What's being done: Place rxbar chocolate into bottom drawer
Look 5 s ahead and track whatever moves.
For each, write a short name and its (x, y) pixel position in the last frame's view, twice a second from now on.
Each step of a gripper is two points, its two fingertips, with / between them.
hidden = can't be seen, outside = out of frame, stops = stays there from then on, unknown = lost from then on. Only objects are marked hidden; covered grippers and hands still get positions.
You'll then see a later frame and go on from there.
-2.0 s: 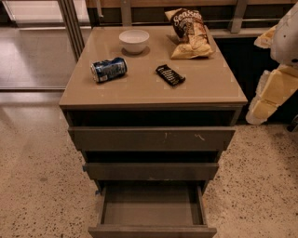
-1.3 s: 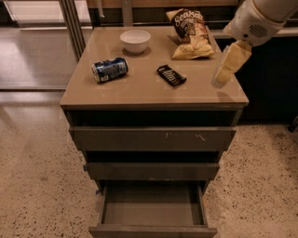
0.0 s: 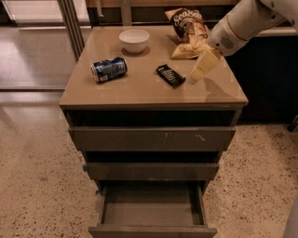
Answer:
black rxbar chocolate bar: (170, 75) (170, 75) (170, 75) (170, 75) (170, 75) (170, 75) (171, 75) (170, 70) (168, 66) (171, 65) (170, 66)
robot gripper with yellow fingers: (191, 82)/(197, 45) (180, 83)/(188, 48) (168, 85)/(179, 52) (165, 91)/(176, 58) (165, 91)/(176, 61) (165, 89)/(175, 65) (167, 83)/(173, 69) (167, 74)/(171, 66) (165, 70)/(169, 63) (168, 70)/(172, 60) (166, 73)/(172, 59)

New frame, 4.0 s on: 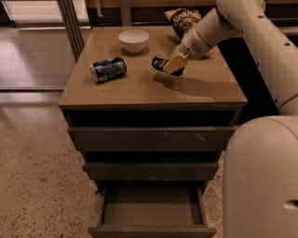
black rxbar chocolate bar: (168, 66) (171, 65) (170, 66) (170, 72) (175, 84) (178, 98) (183, 126) (189, 154) (188, 169) (186, 182) (184, 196)
robot gripper with yellow fingers: (165, 70)/(169, 63) (168, 70)/(172, 60) (166, 73)/(172, 59) (165, 79)/(173, 64) (170, 91)/(178, 76) (173, 105)/(181, 90) (178, 132)/(186, 119) (183, 158)/(191, 148) (183, 172)/(191, 163) (181, 184)/(189, 177) (179, 197)/(187, 191)

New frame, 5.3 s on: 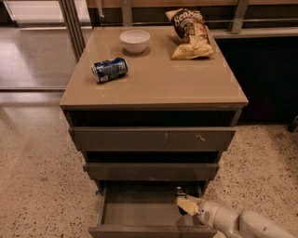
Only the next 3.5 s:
black rxbar chocolate bar: (182, 201) (181, 202) (179, 205) (177, 206) (175, 207) stops
robot gripper with yellow fingers: (177, 201)/(184, 197) (176, 203)/(184, 198) (175, 206)/(181, 203) (173, 206)/(179, 204) (171, 206)/(177, 205) (170, 204)/(176, 203) stops

